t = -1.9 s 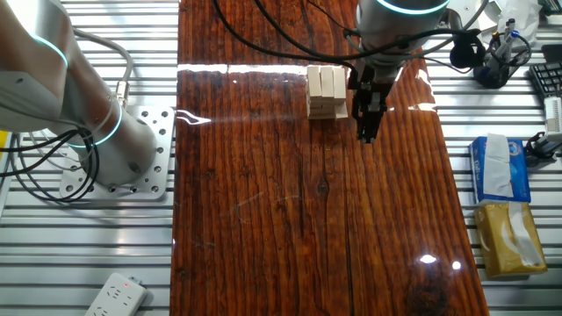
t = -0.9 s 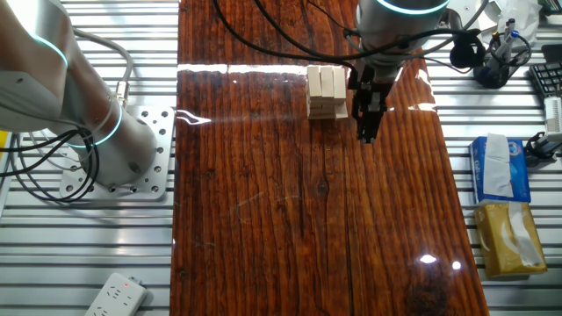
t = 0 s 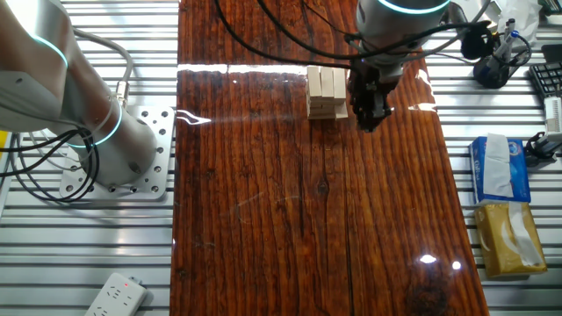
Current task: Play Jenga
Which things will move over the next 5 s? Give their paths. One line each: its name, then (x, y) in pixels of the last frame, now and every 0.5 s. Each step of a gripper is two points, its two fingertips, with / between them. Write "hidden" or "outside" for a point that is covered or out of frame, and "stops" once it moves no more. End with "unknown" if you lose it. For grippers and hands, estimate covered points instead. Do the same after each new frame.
gripper: (355, 102)/(362, 129) (358, 113)/(360, 118) (359, 115)/(359, 115) (359, 115)/(359, 115) (359, 115)/(359, 115) (361, 111)/(361, 111) (365, 106)/(365, 106) stops

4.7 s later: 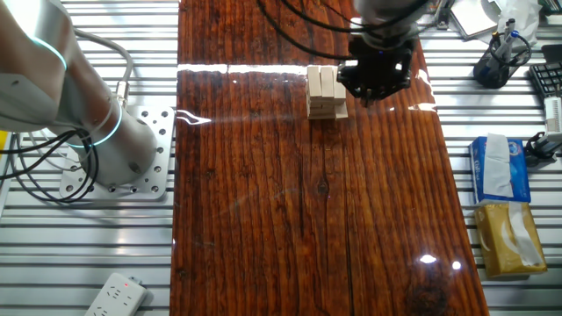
gripper: (367, 104)/(367, 104) (367, 104)/(367, 104) (367, 104)/(367, 104) (367, 104)/(367, 104) (366, 104)/(366, 104) (367, 104)/(367, 104) (366, 104)/(366, 104) (358, 102)/(358, 102) (349, 106)/(349, 106) (349, 107)/(349, 107) (346, 108)/(355, 109)

